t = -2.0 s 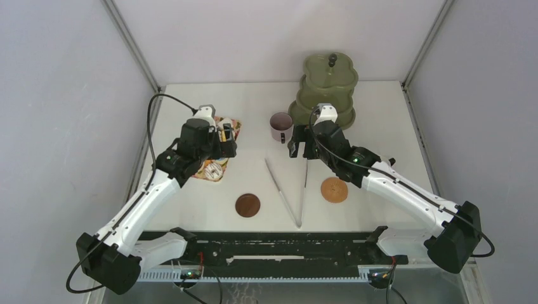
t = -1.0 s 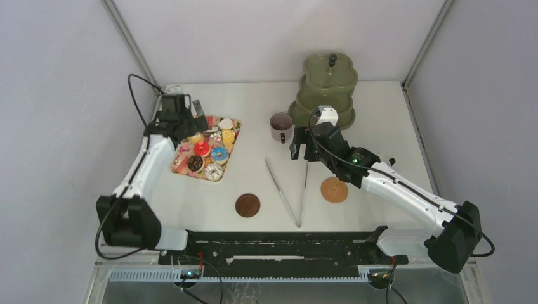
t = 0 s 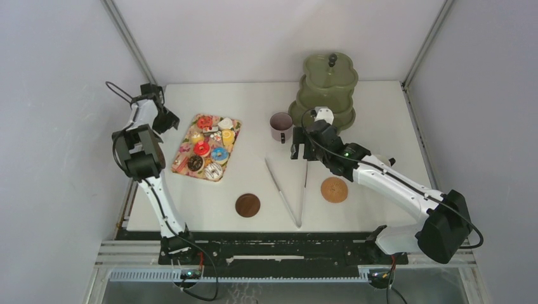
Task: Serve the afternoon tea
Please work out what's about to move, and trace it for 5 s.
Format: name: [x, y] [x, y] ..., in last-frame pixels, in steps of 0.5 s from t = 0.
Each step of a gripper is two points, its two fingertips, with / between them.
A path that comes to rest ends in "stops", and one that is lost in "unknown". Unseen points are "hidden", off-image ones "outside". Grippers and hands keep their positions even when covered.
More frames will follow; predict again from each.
floral pastry tray: [206, 148] [215, 150] [223, 152] [231, 154] [236, 155] stops
blue frosted donut: [219, 155] [229, 158] [237, 160] [244, 162] [250, 164] stops
star-shaped cookie: [216, 138] [226, 140] [234, 142] [241, 144] [246, 145] stops
robot's left gripper: [163, 142]/[176, 129] [178, 150]/[191, 139] [186, 160]/[199, 145] [198, 162]/[210, 147] [191, 154]/[204, 138] [192, 153]/[211, 141] stops
robot's right gripper: [293, 148]/[317, 148] [293, 149]/[317, 148] [302, 156]/[326, 157] [307, 165]/[331, 169] [290, 189]/[313, 189] [295, 184]/[312, 187] [287, 157]/[297, 159] [278, 145]/[290, 146] [278, 147]/[290, 148] [279, 142]/[289, 142] [284, 144]/[286, 143]

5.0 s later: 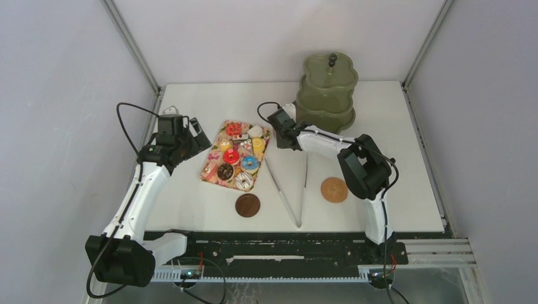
mauve mug: hidden [290, 149] [323, 144] hidden hidden [351, 153] stops
robot's right gripper: [283, 143]/[286, 143] [294, 154]/[297, 153] [325, 154]/[328, 154] [345, 160]/[348, 160] [342, 165]/[345, 166] [329, 161]/[348, 166] [287, 198]/[310, 196] [286, 209]/[309, 205] [279, 199]/[302, 196] [284, 192]/[297, 190] [286, 195]/[293, 193]

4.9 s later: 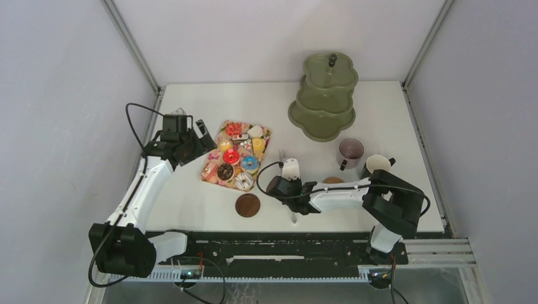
metal tongs: [288, 186] [288, 187] [288, 188] [288, 187] [295, 177] [325, 158] [357, 140] [361, 139] [359, 140] [336, 151] [303, 176]
green three-tier stand: [325, 97] [325, 97] [325, 97] [325, 97] [325, 97] [325, 97] [325, 98] [325, 98] [321, 102] [315, 107] [315, 107]
robot's left gripper: [195, 156]/[216, 145] [197, 155]/[217, 145] [197, 155]/[217, 145] [196, 155]/[217, 144] [211, 140]/[232, 131] [256, 119]/[274, 111] [286, 111]/[297, 99] [303, 105]/[310, 96] [299, 113]/[301, 110] [290, 126]/[297, 113] [239, 128]/[252, 116]
robot's right gripper: [286, 193]/[292, 192] [282, 200]/[300, 190] [279, 198]/[300, 194] [282, 191]/[297, 191] [291, 188]/[291, 188] [331, 157]/[331, 157] [359, 144]/[359, 144] [364, 143]/[364, 143] [358, 145]/[358, 145] [340, 152]/[340, 152] [302, 184]/[302, 184]

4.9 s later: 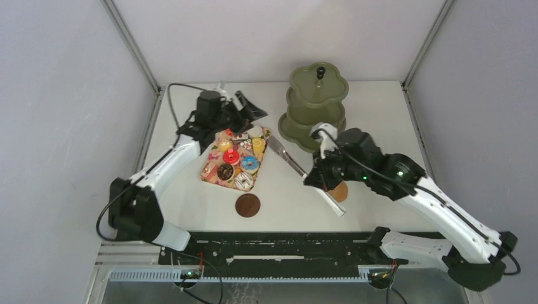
metal tongs: [306, 175] [291, 178] [281, 179] [279, 177] [277, 176] [275, 176] [273, 176] [275, 180] [277, 182] [275, 180] [273, 178]
robot's left gripper: [254, 124]/[266, 113] [188, 146]/[204, 134] [185, 158]/[202, 145] stops
robot's right gripper: [308, 180]/[308, 180] [285, 186]/[287, 185] [280, 183]/[284, 180] [278, 181]/[285, 177] [277, 181]/[284, 176] [275, 181]/[282, 176] [273, 181]/[282, 175] [273, 185]/[281, 178] [276, 188]/[285, 181] [273, 184]/[282, 175] [274, 183]/[278, 179]

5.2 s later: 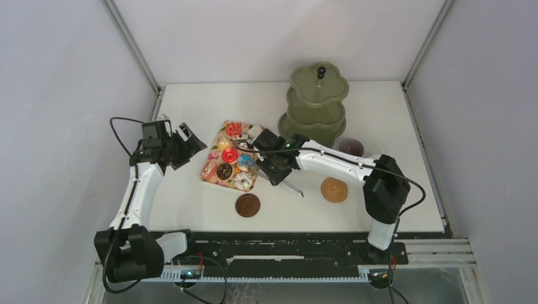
metal tongs: [272, 178] [273, 171] [294, 139] [313, 119] [314, 112] [320, 106] [319, 107] [322, 108] [324, 113] [319, 137] [286, 167]
blue frosted donut: [245, 161] [241, 150] [265, 109] [289, 83] [296, 75] [307, 71] [306, 74] stops
robot's right gripper: [274, 183]/[278, 179] [275, 175]/[279, 171] [292, 147]/[297, 144] [316, 125]/[322, 123] [315, 116]/[321, 115] [320, 111]/[326, 110] [317, 112]/[328, 110] [319, 112]/[331, 112] [322, 117]/[333, 116] [318, 139]/[322, 137] [279, 172]/[285, 169]

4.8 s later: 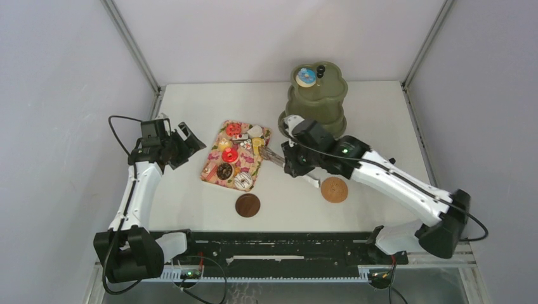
metal tongs: [289, 167] [280, 167] [270, 168] [264, 165] [259, 165] [257, 164] [261, 160] [290, 145] [318, 129] [347, 118] [355, 109]
star-shaped cookie: [246, 145] [246, 145] [246, 145] [246, 145] [246, 145] hidden hidden hidden [303, 81] [331, 75] [341, 72]
robot's right gripper: [287, 169]/[292, 166] [267, 177]/[274, 174] [265, 176]/[273, 174] [260, 174]/[268, 172] [255, 175]/[263, 172] [253, 171]/[262, 168] [260, 171]/[263, 170] [267, 167]/[271, 165] [309, 141]/[313, 140] [355, 123]/[360, 123] [350, 112]/[355, 112]

